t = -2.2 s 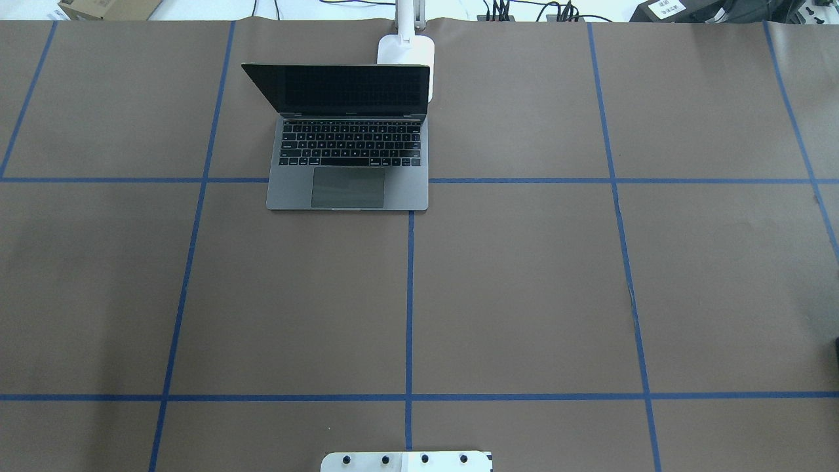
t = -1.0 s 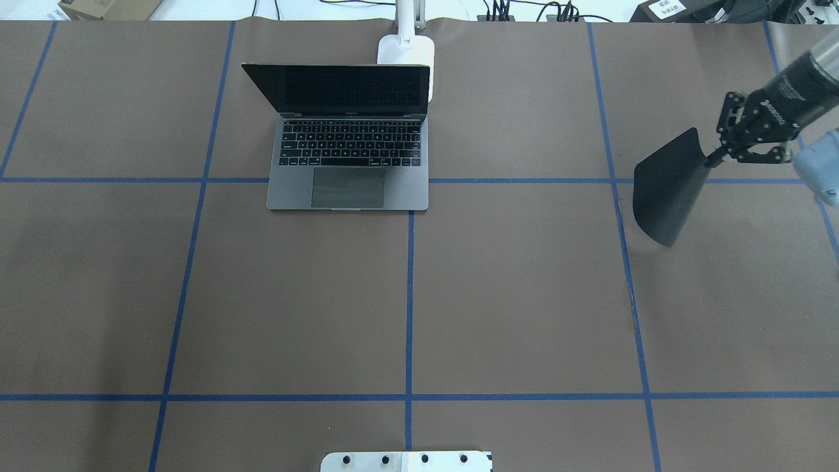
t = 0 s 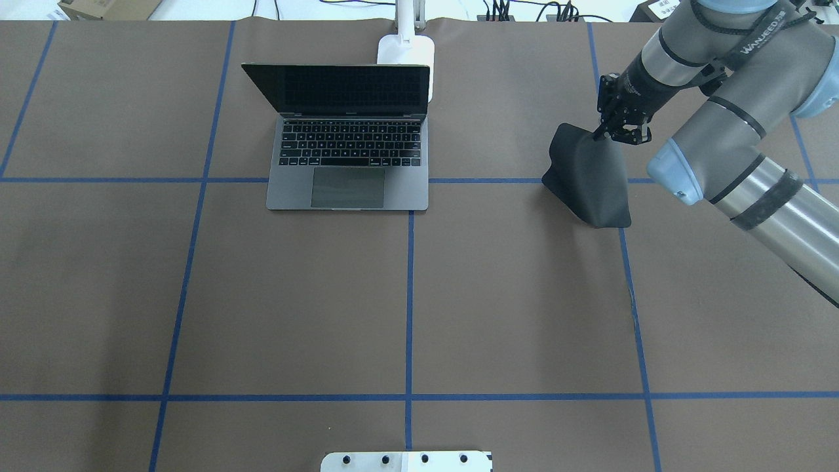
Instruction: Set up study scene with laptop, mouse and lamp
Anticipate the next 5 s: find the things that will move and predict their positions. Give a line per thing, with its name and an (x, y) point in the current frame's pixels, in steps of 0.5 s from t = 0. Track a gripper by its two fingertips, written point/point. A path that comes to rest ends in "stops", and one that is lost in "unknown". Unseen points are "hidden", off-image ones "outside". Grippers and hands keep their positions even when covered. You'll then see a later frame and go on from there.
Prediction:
black mouse pad: (587, 177) (580, 174) (573, 170) (577, 170) (582, 168) (573, 168) (542, 170) (518, 170) (510, 168) stops
robot's right gripper: (598, 139)/(598, 139) (591, 132)/(591, 132) (569, 131)/(569, 131) (577, 132)/(577, 132) (591, 126)/(591, 127) (570, 130)/(570, 130) (526, 139)/(526, 139) (498, 141)/(498, 141) (494, 137)/(494, 137) (500, 134)/(500, 135) (502, 111)/(509, 148)

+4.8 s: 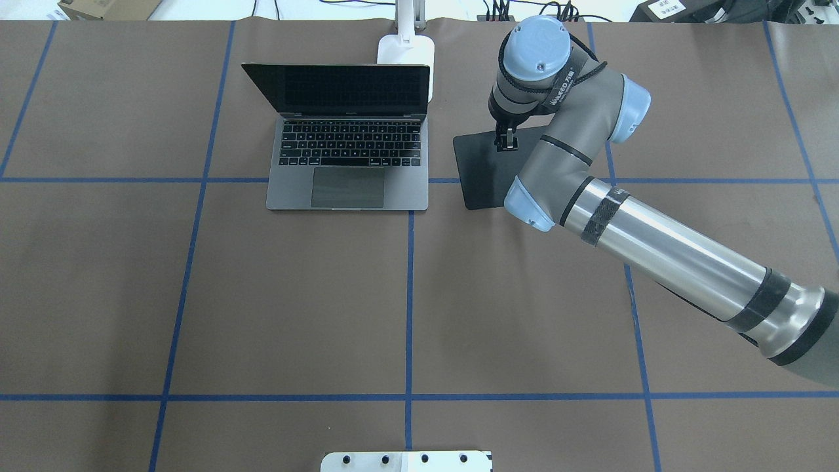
robot's right gripper: (500, 117)/(502, 143) (516, 118)/(543, 153) (574, 126)/(615, 149) (671, 155)/(719, 163) (781, 189)/(832, 189) (801, 197)/outside stops

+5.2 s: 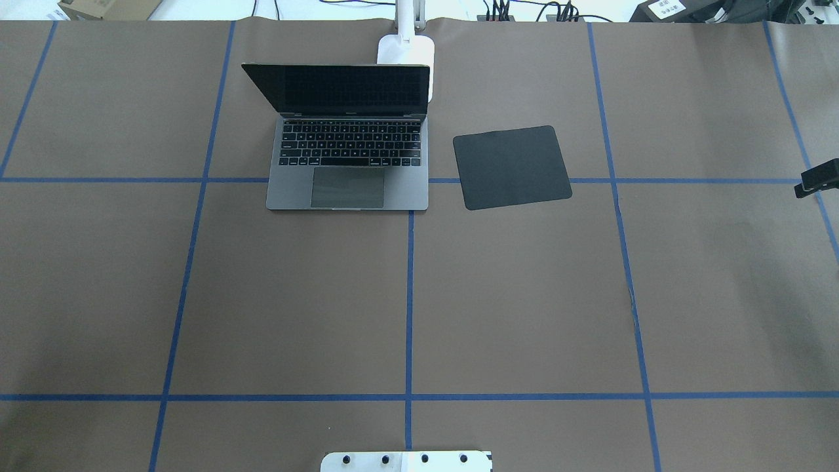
white computer mouse: hidden hidden hidden hidden hidden (35, 412) (117, 355) (211, 302) (300, 261) (373, 227) (431, 198)
robot's left gripper: outside outside outside outside outside (26, 420)/(54, 429) (111, 360)/(141, 366) (198, 311)/(231, 315) (285, 271)/(320, 274) (366, 237)/(401, 237) (426, 208)/(458, 204)

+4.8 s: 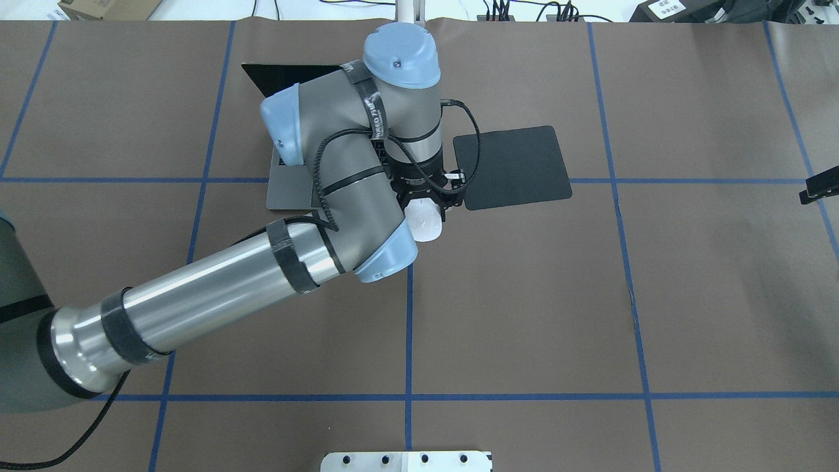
white computer mouse: (419, 206) (453, 184) (479, 175) (487, 173) stops
robot's left gripper: (409, 218)/(443, 215) (443, 194)/(475, 189) (467, 185)/(498, 178) (477, 181)/(507, 173) (473, 174)/(502, 167) (472, 173)/(501, 165) (472, 173)/(503, 165) (466, 173)/(510, 162) (471, 171)/(516, 161) (448, 188)/(498, 180) (328, 192)/(381, 192)

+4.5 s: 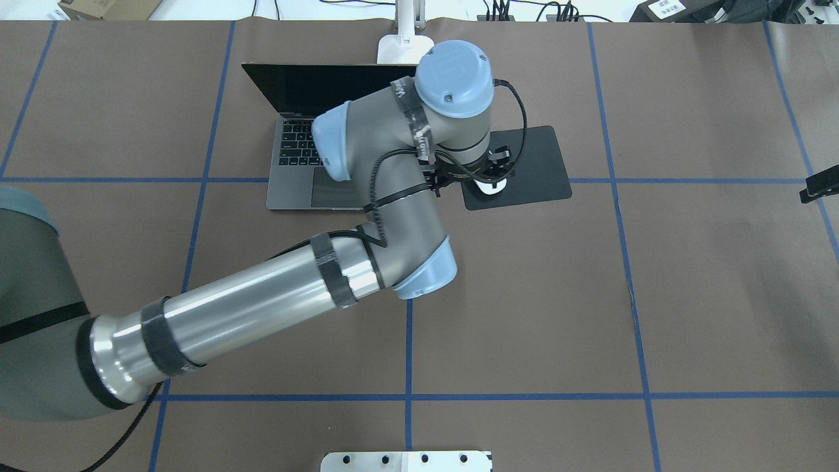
robot's left gripper: (441, 189)/(492, 182) (313, 191)/(366, 192) (148, 170)/(199, 184) outside/(31, 172) outside outside outside stops
robot's right gripper: (805, 198)/outside (809, 196)/outside (822, 191)/outside outside outside outside outside outside outside outside outside

